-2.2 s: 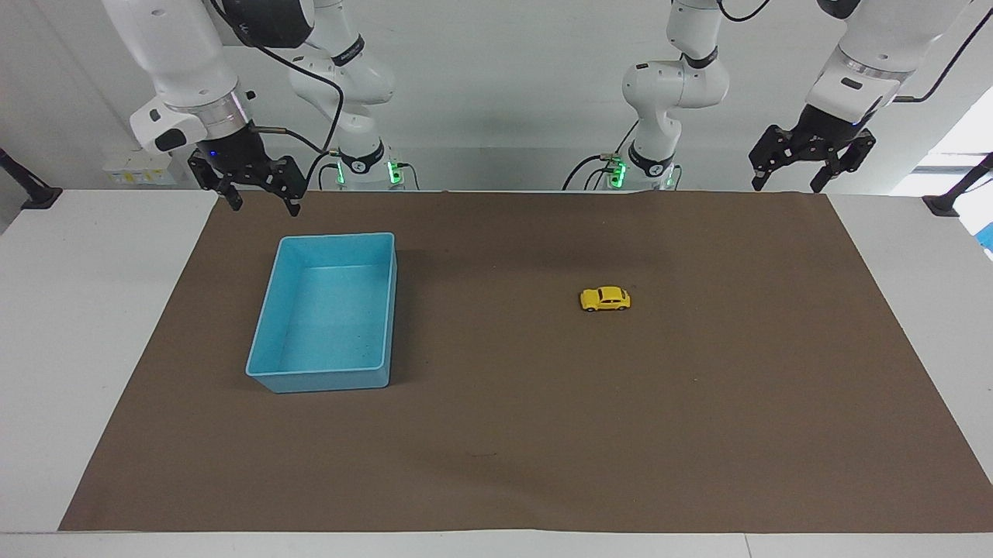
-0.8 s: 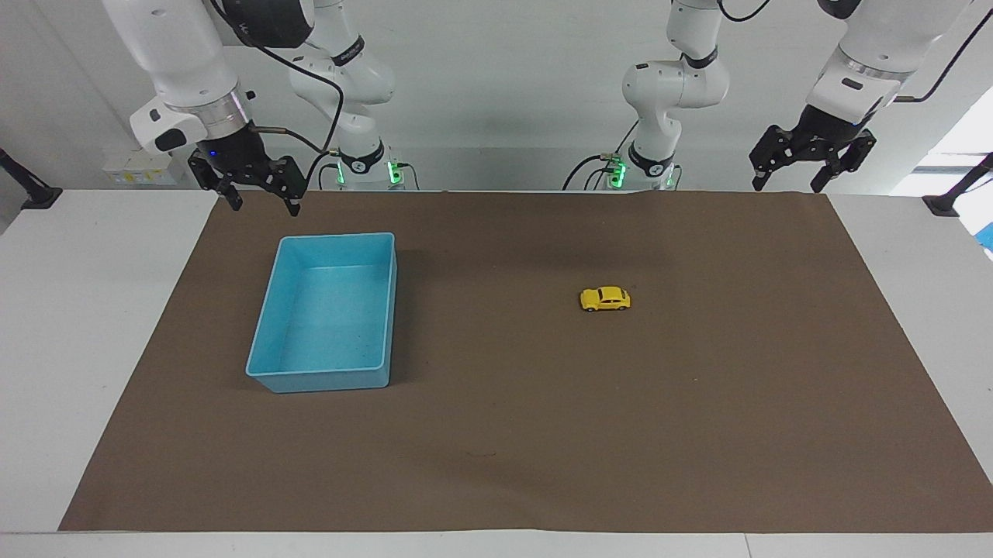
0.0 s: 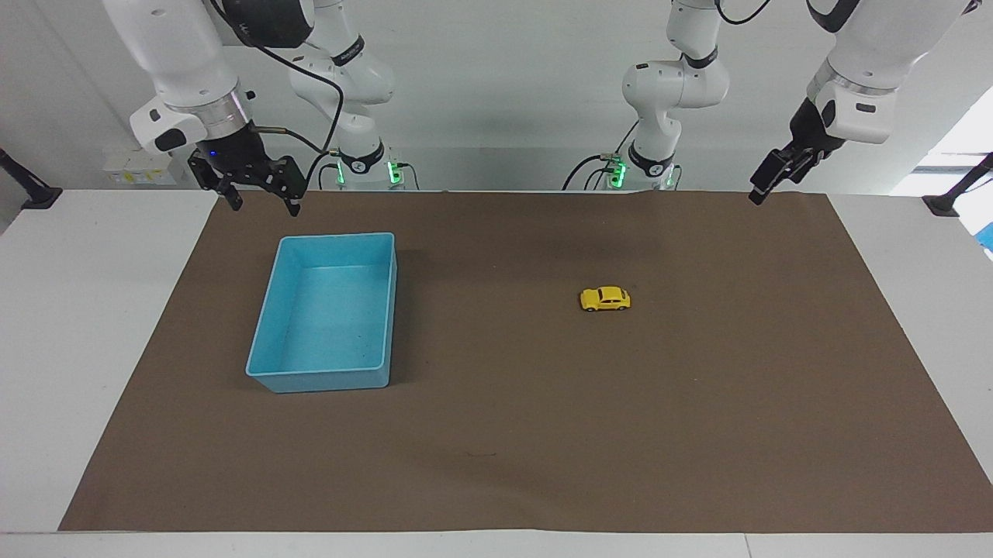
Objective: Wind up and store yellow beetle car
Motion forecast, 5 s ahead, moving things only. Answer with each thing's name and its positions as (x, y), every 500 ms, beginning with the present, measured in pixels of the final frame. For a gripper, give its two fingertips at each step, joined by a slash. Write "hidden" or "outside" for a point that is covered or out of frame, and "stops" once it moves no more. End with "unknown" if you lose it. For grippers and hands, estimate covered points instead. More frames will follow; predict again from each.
yellow beetle toy car: (605, 299) (605, 299) (605, 299) (605, 299) (605, 299) (605, 299) (605, 299) (611, 300) (618, 301) (641, 302) (634, 304)
robot's left gripper: (758, 204)/(785, 178) (742, 229)/(746, 193) (718, 256)/(708, 218) (676, 280)/(661, 243) (624, 300)/(612, 264) (614, 307)/(603, 274) (614, 310)/(602, 277) (609, 304)/(605, 290) (625, 305)/(620, 291) (657, 308)/(651, 294) (662, 309)/(655, 294)

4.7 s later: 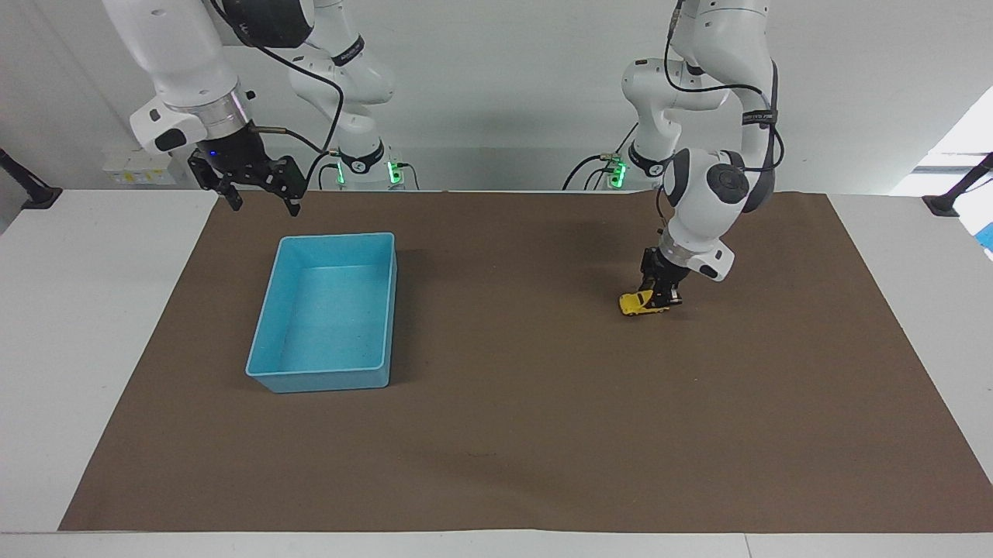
yellow beetle toy car: (644, 302) (629, 304) (552, 313) (447, 326) (425, 329) stops
robot's left gripper: (660, 308)/(654, 295) (667, 314)/(656, 292) (679, 318)/(662, 282) (682, 320)/(664, 284) (690, 322)/(671, 286) (718, 317)/(697, 279) (735, 300)/(727, 263) (744, 291)/(754, 259) (767, 262)/(794, 241) (758, 237)/(802, 226) (748, 219)/(800, 217)
robot's right gripper: (240, 206)/(293, 211) (240, 206)/(293, 211) (240, 206)/(293, 211) (237, 206)/(290, 212) (231, 209)/(283, 215) (267, 229)/(318, 238) (306, 248)/(347, 269) (351, 263)/(375, 297) (389, 282)/(398, 321) (413, 299)/(415, 338) (424, 303)/(424, 339)

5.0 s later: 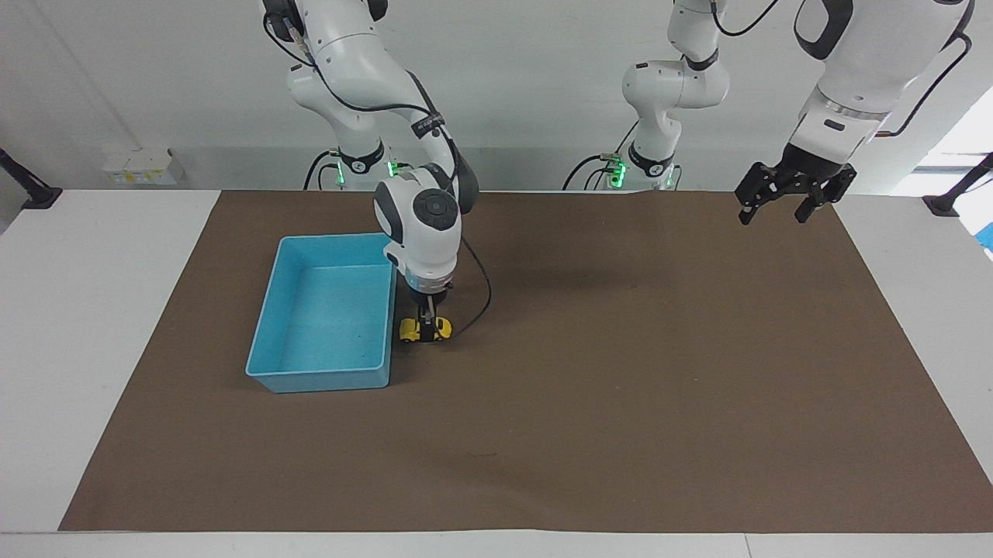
yellow beetle toy car: (425, 329) (424, 324) (428, 315) (417, 301) (400, 287) (362, 289) (341, 295) (335, 304) (341, 302) stops
robot's left gripper: (748, 219)/(800, 217) (745, 219)/(797, 217) (750, 213)/(803, 211) (751, 189)/(804, 188) (751, 186)/(805, 184) stops
robot's right gripper: (424, 303)/(424, 339) (424, 315)/(424, 333) (427, 306)/(428, 324) (412, 285)/(417, 303) (397, 275)/(409, 290) (356, 277)/(374, 289) (326, 289)/(346, 295) (328, 296)/(349, 297) (335, 296)/(355, 296) (333, 293)/(352, 293) (315, 283)/(357, 282)

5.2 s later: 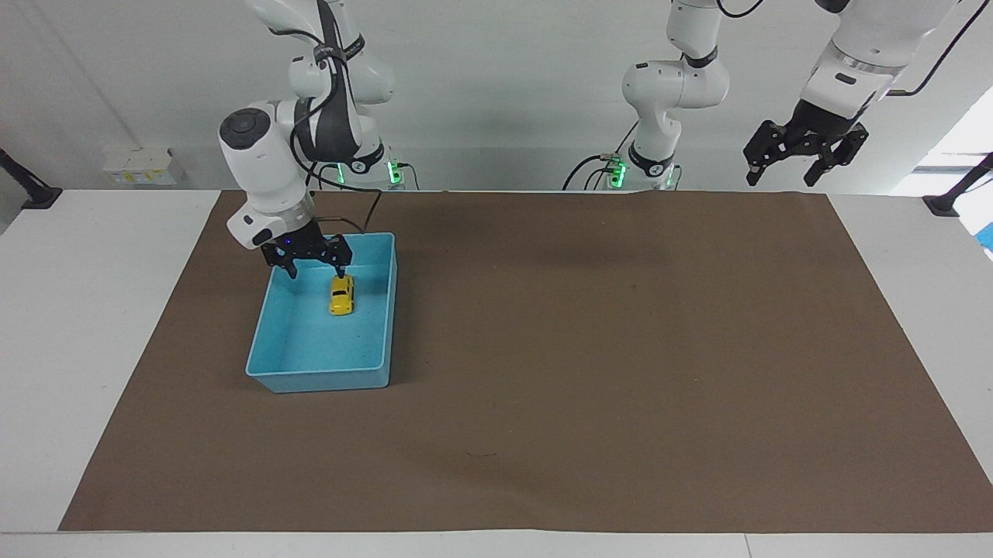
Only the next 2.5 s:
robot's right gripper: (295, 275)/(340, 275) (246, 245)/(296, 248) (222, 207)/(272, 216) (209, 185)/(261, 194) (200, 176)/(252, 185) (203, 177)/(256, 186)

